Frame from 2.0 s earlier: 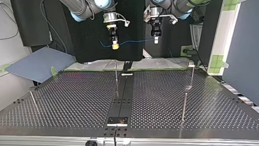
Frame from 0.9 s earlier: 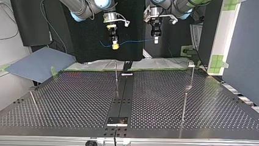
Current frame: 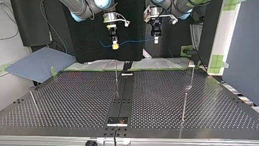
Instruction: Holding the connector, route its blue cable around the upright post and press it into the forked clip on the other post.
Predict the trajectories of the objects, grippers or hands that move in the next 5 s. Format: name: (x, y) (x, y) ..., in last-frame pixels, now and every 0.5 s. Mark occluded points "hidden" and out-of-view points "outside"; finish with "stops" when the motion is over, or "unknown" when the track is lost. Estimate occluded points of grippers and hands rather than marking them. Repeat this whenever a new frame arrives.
thin blue cable: (146, 40) (146, 40) (146, 40) (146, 40) (146, 40) (146, 42) (146, 44) (146, 46) (148, 53) (152, 61) (158, 72)
robot's left gripper: (156, 42) (156, 42) (156, 42) (156, 42) (156, 42) (156, 43) (154, 44) (154, 46) (158, 51) (164, 62) (175, 74)
robot's right gripper: (116, 46) (116, 46) (116, 46) (116, 46) (116, 47) (115, 48) (116, 53) (118, 54) (123, 61) (124, 72) (128, 79)

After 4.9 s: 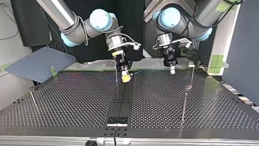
thin blue cable: (156, 71) (165, 79) (170, 85) (173, 91) (174, 97) (173, 101) (170, 101) (167, 98) (164, 95) (161, 91) (159, 86)
robot's left gripper: (172, 72) (191, 85) (205, 91) (212, 101) (217, 108) (220, 113) (204, 111) (198, 105) (195, 102) (190, 99) (187, 97)
robot's right gripper: (127, 78) (134, 83) (135, 91) (137, 98) (140, 103) (140, 106) (140, 106) (141, 101) (139, 93) (134, 87) (131, 80)

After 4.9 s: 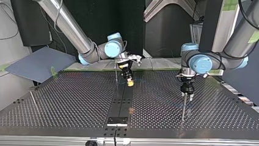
thin blue cable: (159, 88) (159, 82) (157, 78) (156, 77) (156, 76) (155, 75) (155, 74) stops
robot's right gripper: (131, 82) (131, 74) (131, 61) (125, 56) (121, 50) (116, 48) (113, 50) (106, 50) (97, 49) (92, 51) (96, 52)

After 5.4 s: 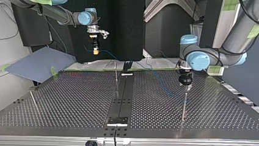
robot's left gripper: (185, 87) (191, 76) (201, 85) (217, 94) (210, 85) (191, 69) (180, 62) (190, 59) (199, 59) (203, 58) (200, 61)

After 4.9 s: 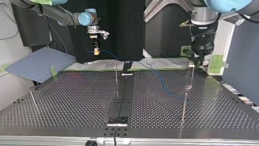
robot's left gripper: (202, 59) (185, 67) (170, 73) (160, 83) (166, 89) (171, 91) (171, 88) (169, 86) (166, 86) stops

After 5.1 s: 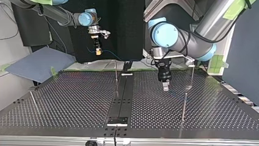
thin blue cable: (157, 71) (156, 73) (155, 75) (154, 76) (154, 77) (155, 77) (155, 77) (155, 77) (155, 77) (156, 77) (157, 76)
robot's left gripper: (166, 87) (168, 93) (169, 100) (170, 107) (175, 116) (176, 128) (173, 120) (170, 112) (164, 100) (156, 84) (151, 71)

